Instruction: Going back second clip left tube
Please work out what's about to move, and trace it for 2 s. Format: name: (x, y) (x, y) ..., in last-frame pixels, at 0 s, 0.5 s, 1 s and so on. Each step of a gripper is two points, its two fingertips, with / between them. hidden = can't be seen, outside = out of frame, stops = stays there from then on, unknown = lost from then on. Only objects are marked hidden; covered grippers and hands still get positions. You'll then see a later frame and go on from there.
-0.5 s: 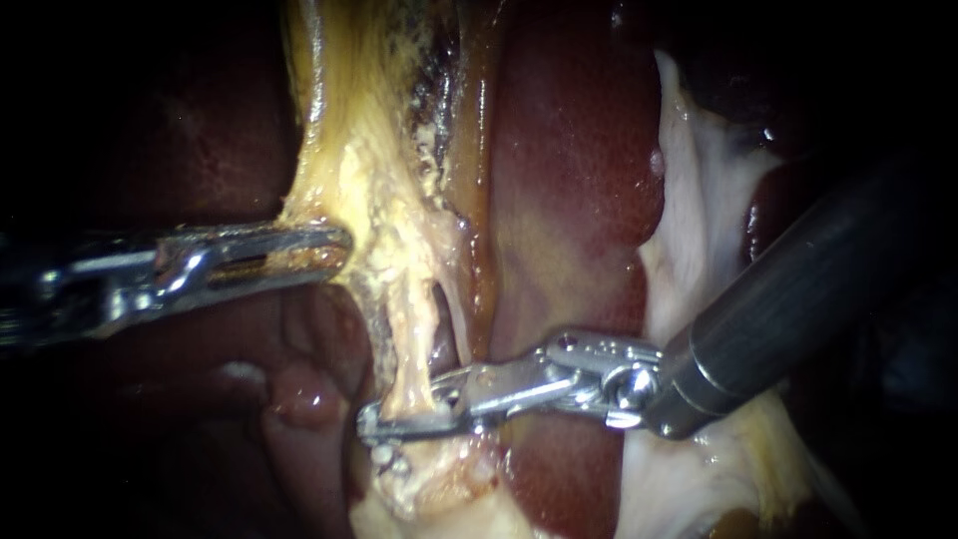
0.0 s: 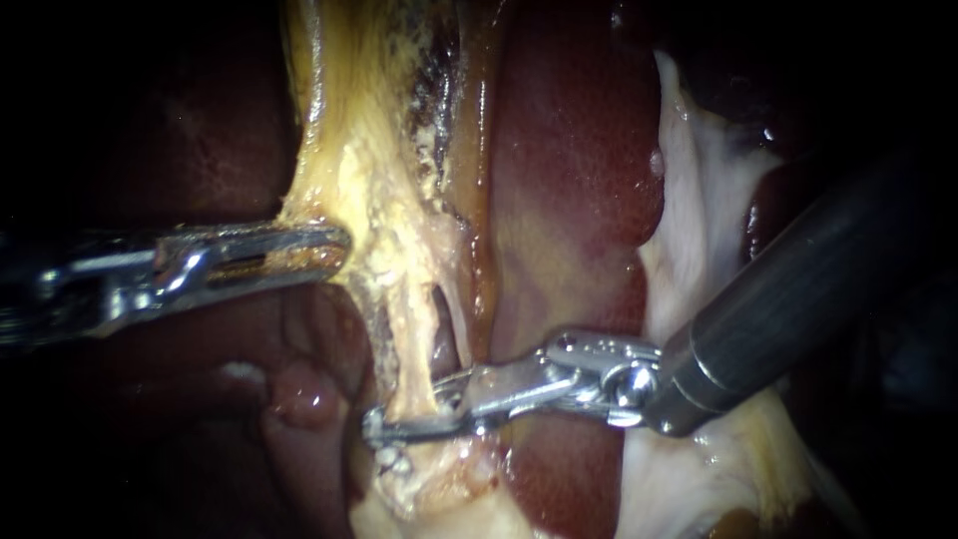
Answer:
white surgical clip: (415, 415) (425, 395) stops
left gripper: (350, 235)/(346, 269) (340, 232)/(335, 265) (338, 231)/(334, 264) (343, 229)/(340, 261) (368, 228)/(365, 256)
right gripper: (371, 415)/(368, 437) (401, 370)/(398, 446) (478, 326)/(482, 408) (538, 268)/(550, 366) (546, 256)/(558, 358)

